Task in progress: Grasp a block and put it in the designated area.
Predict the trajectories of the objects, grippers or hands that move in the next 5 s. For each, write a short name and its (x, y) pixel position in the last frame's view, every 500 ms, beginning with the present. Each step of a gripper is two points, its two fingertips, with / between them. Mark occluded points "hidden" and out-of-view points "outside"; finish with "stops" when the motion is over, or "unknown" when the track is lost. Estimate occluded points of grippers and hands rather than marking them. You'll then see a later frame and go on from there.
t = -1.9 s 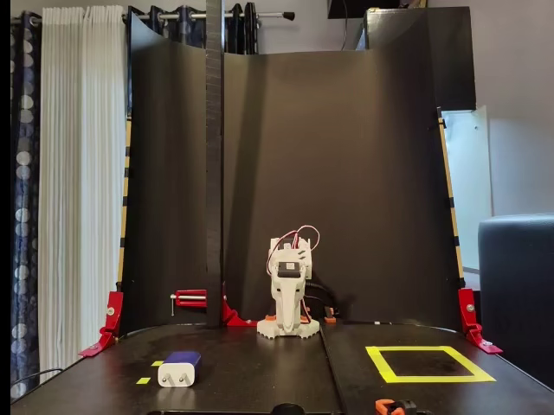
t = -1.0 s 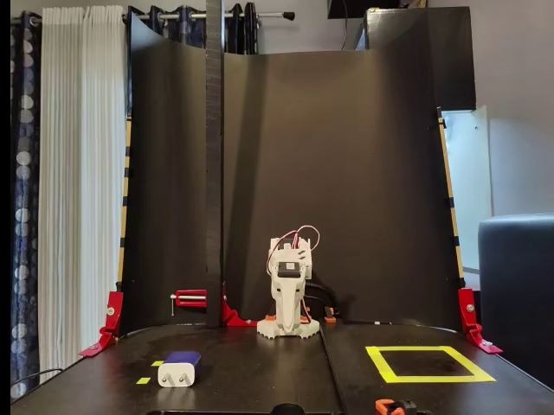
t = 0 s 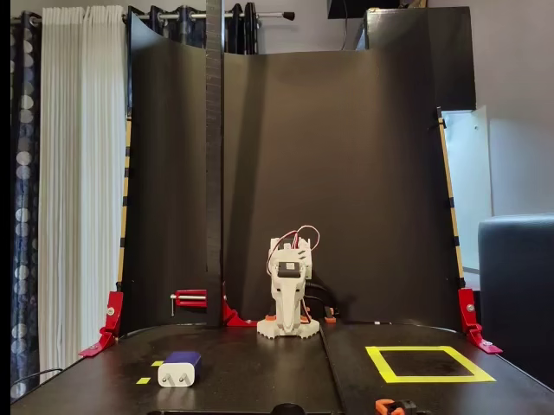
gripper: (291, 335)/(291, 335) (291, 335)/(291, 335) (291, 335)/(291, 335) (291, 335)/(291, 335) (284, 316)/(284, 316) (270, 291)/(270, 291) (255, 303)/(255, 303) (216, 303)/(216, 303) (175, 328)/(175, 328) (162, 342)/(162, 342) (159, 348)/(209, 351)

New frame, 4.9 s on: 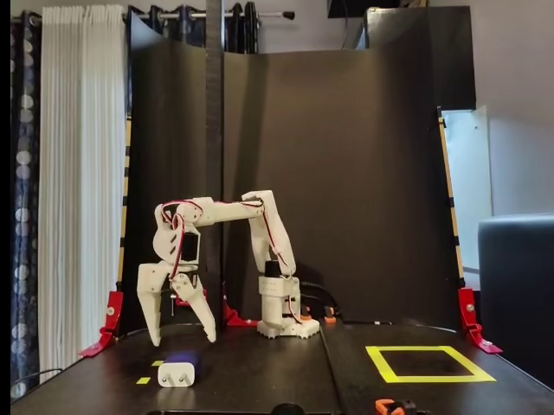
blue and white plug charger: (179, 369) (179, 369) (179, 369) (177, 369) (176, 368) (181, 347) (189, 338) (228, 333) (301, 332) (360, 326) (396, 326)
gripper: (159, 347)/(208, 350) (162, 359)/(212, 360) (161, 378)/(212, 378) (162, 383)/(202, 382) (162, 384)/(196, 383) (166, 364)/(200, 364) (177, 348)/(210, 348) (210, 344)/(244, 345) (279, 346)/(314, 346) (343, 337)/(376, 336) (376, 335)/(406, 335)

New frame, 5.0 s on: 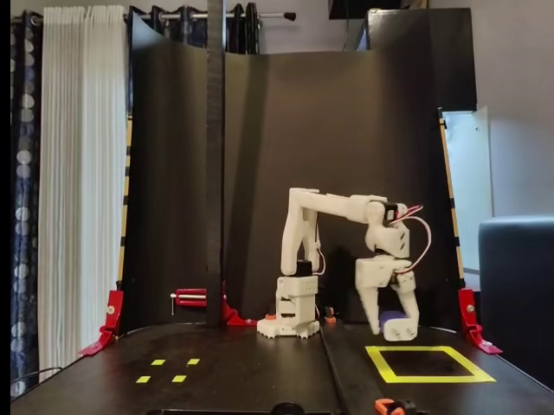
blue and white plug charger: (396, 326) (414, 326) (416, 343) (416, 353) stops
gripper: (376, 335)/(406, 335) (397, 335)/(425, 333) (399, 350)/(428, 349) (398, 363)/(426, 363) (397, 363)/(426, 363) (393, 358)/(441, 359) (390, 330)/(439, 332) (383, 310)/(431, 311) (385, 310)/(393, 310) (383, 306)/(383, 306) (351, 286)/(351, 286)

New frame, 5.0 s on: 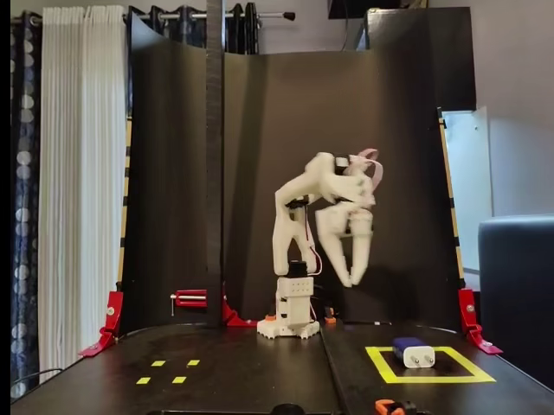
gripper: (351, 286)/(351, 286) (307, 272)/(307, 272) (302, 257)/(302, 257) (298, 257)/(298, 257) (298, 278)/(298, 278) (299, 295)/(299, 295) (297, 316)/(297, 316) (296, 336)/(296, 336) stops

